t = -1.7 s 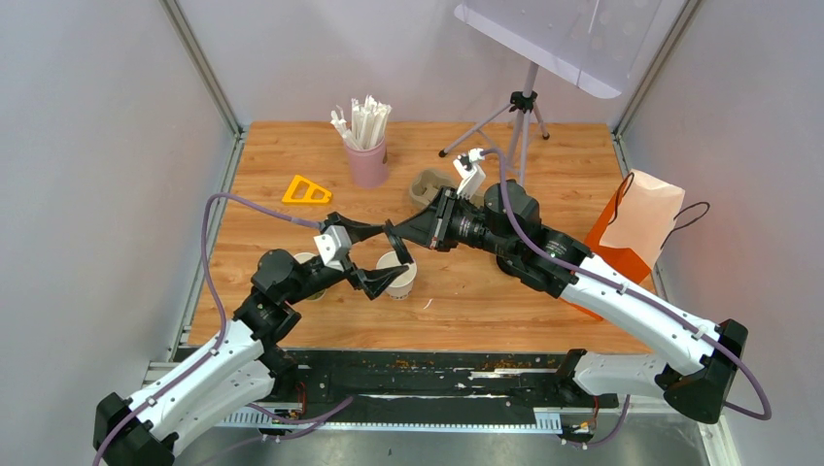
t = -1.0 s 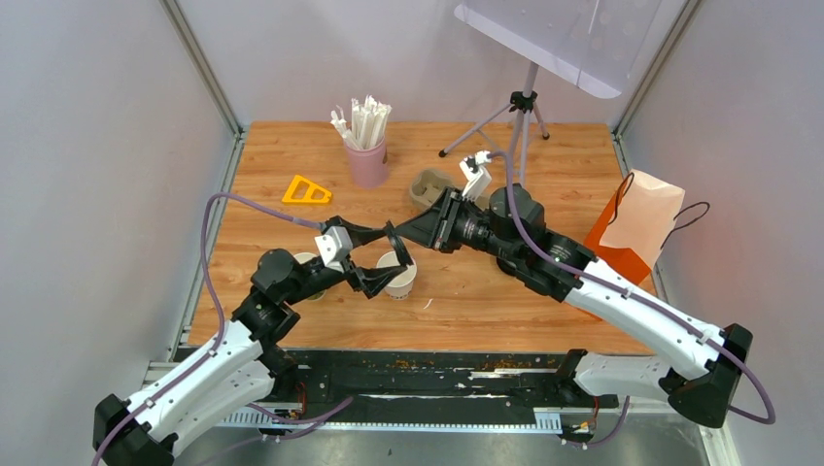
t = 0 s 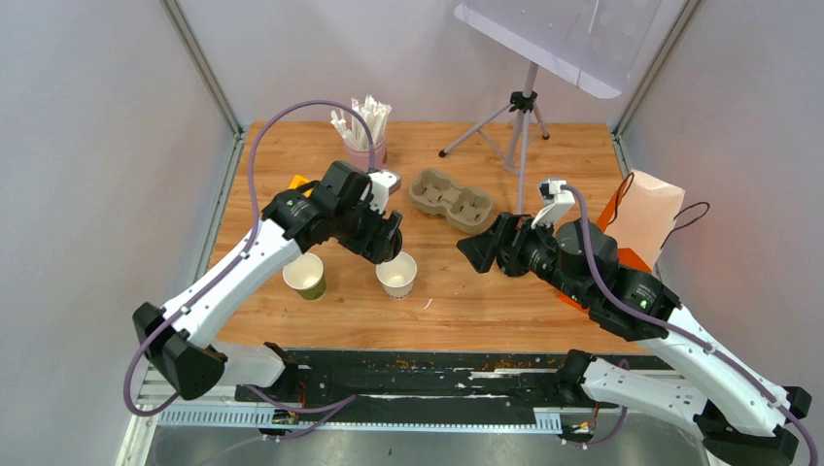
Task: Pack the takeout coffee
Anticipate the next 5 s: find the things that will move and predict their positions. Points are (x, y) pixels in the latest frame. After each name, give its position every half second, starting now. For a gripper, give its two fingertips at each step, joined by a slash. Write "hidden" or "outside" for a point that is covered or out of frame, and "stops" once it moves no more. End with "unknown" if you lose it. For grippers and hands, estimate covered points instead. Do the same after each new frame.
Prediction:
black cup lid: (390, 242) (393, 261) (394, 266) stops
robot's left gripper: (364, 240)/(390, 256) (375, 255)/(401, 272) (376, 260)/(402, 278) (377, 262)/(405, 282) (382, 244)/(411, 265) (336, 231)/(369, 238) (358, 253)/(376, 254) (367, 257)/(379, 257) (373, 259)/(383, 260) stops
robot's right gripper: (459, 243)/(493, 239) (463, 242)/(499, 236) (463, 241)/(499, 235) (461, 242)/(498, 235) (456, 245)/(492, 238) (425, 256)/(447, 249) (407, 251)/(417, 248) (407, 254)/(414, 253) (407, 257)/(412, 256) stops

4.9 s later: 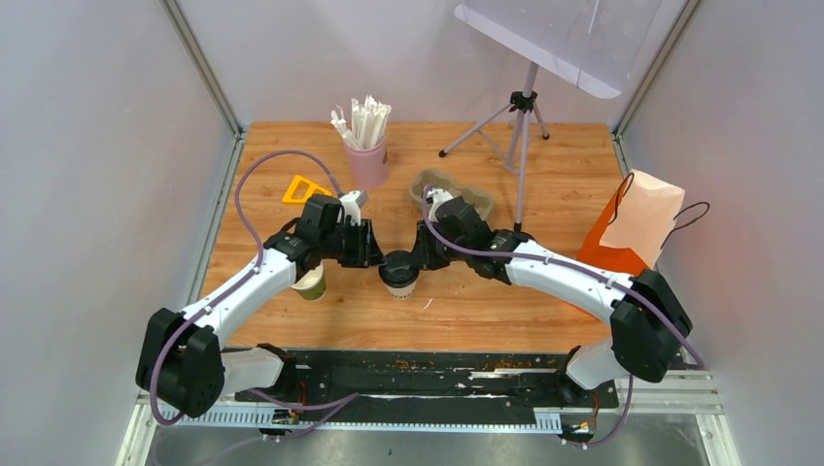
robot's left gripper: (375, 260)/(385, 261) (377, 261)/(385, 261) (376, 262)/(386, 262) (377, 262)/(386, 262) (377, 262)/(386, 262) (376, 263)/(386, 263) (377, 264)/(386, 264) (369, 259)/(384, 258) (375, 255)/(383, 255) (368, 249)/(382, 248) (322, 215)/(360, 216)
robot's right gripper: (410, 260)/(413, 259) (411, 263)/(413, 262) (414, 245)/(425, 243) (401, 265)/(422, 263) (405, 275)/(417, 274) (406, 275)/(415, 275) (405, 273)/(415, 272) (409, 260)/(417, 259) (399, 264)/(403, 263) (398, 262)/(405, 261) (385, 267)/(417, 256)

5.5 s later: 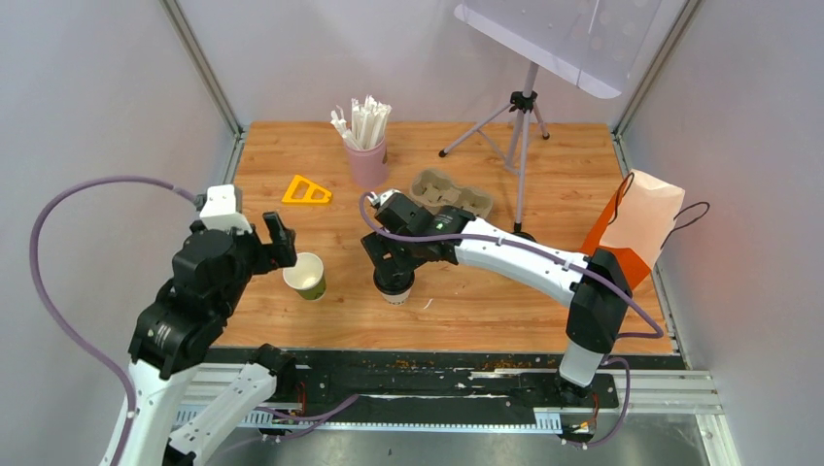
white paper cup: (395, 282) (395, 282) (397, 282) (400, 285) (402, 287) (402, 287) (401, 287) (416, 278) (444, 263) (461, 256) (463, 255)
black cup lid: (394, 275) (394, 275) (395, 274) (399, 280) (402, 283) (402, 283) (400, 283) (416, 273) (444, 257) (461, 249) (463, 248)
robot's left gripper: (248, 235)/(292, 230) (241, 247)/(284, 241) (232, 253)/(276, 246) (233, 253)/(277, 246) (235, 253)/(278, 247) (236, 252)/(280, 246) (239, 251)/(282, 246) (259, 251)/(301, 247) (267, 264)/(305, 254) (269, 286)/(298, 271) (287, 277)/(296, 273)
robot's right gripper: (383, 274)/(417, 255) (373, 273)/(407, 251) (376, 279)/(406, 258) (378, 281)/(407, 261) (380, 285)/(412, 261) (387, 288)/(418, 264) (387, 291)/(413, 270) (393, 287)/(419, 268) (438, 257)/(465, 244) (450, 252)/(483, 238) (449, 243)/(484, 228)

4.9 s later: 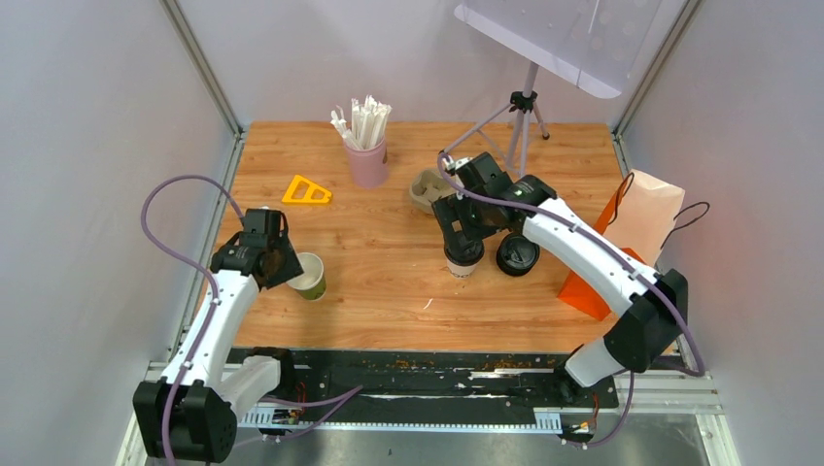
green paper cup: (305, 277) (331, 274) (357, 283) (379, 290) stops
black cup lid: (518, 254) (518, 254) (518, 254) (518, 254) (518, 254) (518, 254) (518, 254) (518, 251) (503, 236) (453, 236) (411, 248)
robot's left gripper: (284, 278)/(297, 272) (313, 273)/(314, 272) (354, 282)/(355, 282) (358, 284)/(366, 284) (343, 266)/(366, 267) (315, 261)/(353, 264) (302, 260)/(342, 264) (306, 261)/(345, 267) (310, 251)/(348, 260) (345, 238)/(372, 267) (368, 234)/(388, 273)
robot's right gripper: (448, 244)/(483, 230) (473, 237)/(508, 226) (495, 243)/(512, 241) (494, 246)/(504, 245) (497, 245)/(501, 245) (499, 247)/(502, 247) (503, 248)/(505, 247) (505, 247)/(506, 247) (502, 225)/(503, 225) (449, 234)/(450, 234) (397, 251)/(398, 250)

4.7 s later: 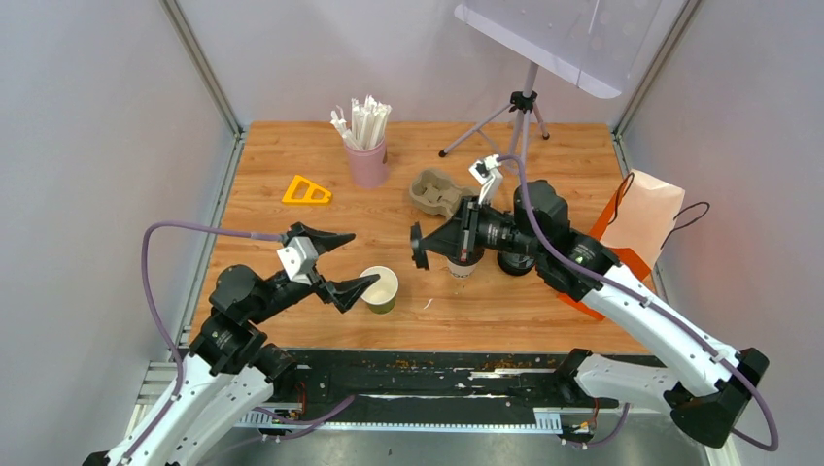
black cup lid: (418, 246) (404, 250) (390, 255) (381, 258) (380, 258) (380, 259) (363, 253) (361, 266) (363, 277) (371, 277) (375, 281)
robot's left gripper: (356, 235)/(379, 272) (372, 235)/(391, 274) (379, 241)/(394, 282) (372, 239)/(390, 281) (375, 241)/(392, 282) (372, 243)/(388, 279) (342, 240)/(367, 263) (339, 267)/(367, 279) (348, 269)/(376, 280) (356, 267)/(384, 282) (360, 271)/(387, 286)
robot's right gripper: (419, 243)/(420, 243) (390, 255)/(391, 255) (384, 252)/(385, 252) (382, 255)/(383, 255) (380, 258)/(381, 258) (380, 259)/(383, 257) (401, 252)/(411, 249) (416, 256)/(447, 245) (423, 255)/(457, 243) (431, 252)/(465, 239) (438, 255)/(472, 241)

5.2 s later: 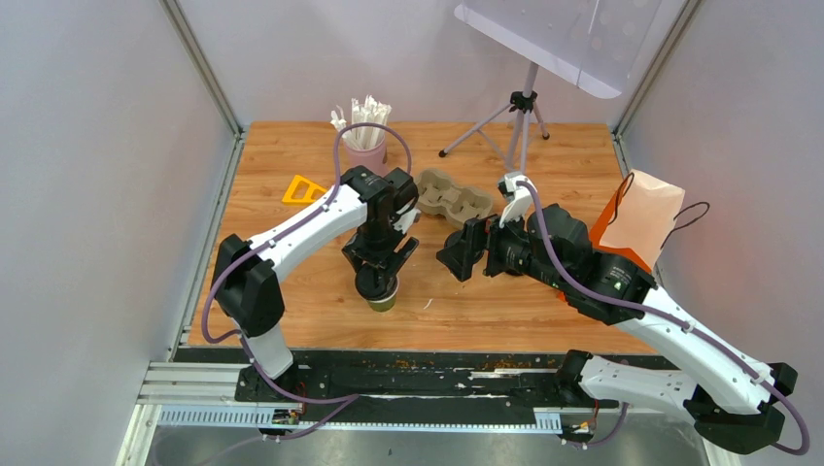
robot's left gripper: (361, 272)/(388, 288) (363, 273)/(391, 291) (368, 254)/(400, 273) (331, 243)/(361, 246) (340, 274)/(358, 274) (352, 275)/(364, 275) (358, 275)/(365, 275) (361, 275)/(367, 275) stops
robot's right gripper: (438, 254)/(473, 240) (437, 253)/(472, 239) (435, 264)/(469, 251) (409, 271)/(436, 261) (397, 277)/(409, 273) (385, 273)/(398, 268) (391, 276)/(398, 273) (392, 275)/(396, 274) (393, 277)/(398, 275) (399, 270)/(408, 266) (384, 278)/(387, 277)

